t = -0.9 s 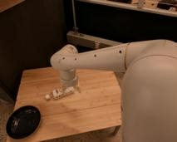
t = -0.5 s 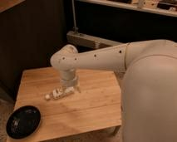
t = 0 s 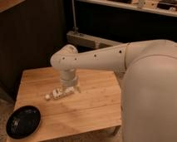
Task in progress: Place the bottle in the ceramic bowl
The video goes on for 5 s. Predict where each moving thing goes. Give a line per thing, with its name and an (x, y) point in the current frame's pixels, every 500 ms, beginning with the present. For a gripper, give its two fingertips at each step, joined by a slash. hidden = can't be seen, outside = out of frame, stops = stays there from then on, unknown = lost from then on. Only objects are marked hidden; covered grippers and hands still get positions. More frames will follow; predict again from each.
robot's right gripper: (62, 92)/(80, 90) (62, 92)/(80, 90) (62, 92)/(80, 90) (64, 90)/(80, 88) (69, 84)/(81, 76) (71, 83)/(81, 73) (72, 85)/(79, 73) (73, 87)/(75, 73) (72, 87)/(72, 72) (73, 84)/(69, 70) (73, 88)/(67, 74)

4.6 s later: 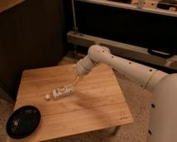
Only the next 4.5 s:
clear plastic bottle with white label: (61, 93) (61, 93) (61, 93) (61, 93) (61, 92) (61, 92) (56, 93) (45, 99) (35, 108) (32, 114)
robot's right gripper: (73, 84)/(68, 70) (72, 88)/(67, 75) (72, 91)/(66, 79) (72, 92)/(66, 80) (72, 93)/(66, 82) (70, 92)/(68, 86) (66, 89)/(65, 88) (54, 90)/(53, 89) (43, 103)/(40, 99) (46, 108)/(35, 98)

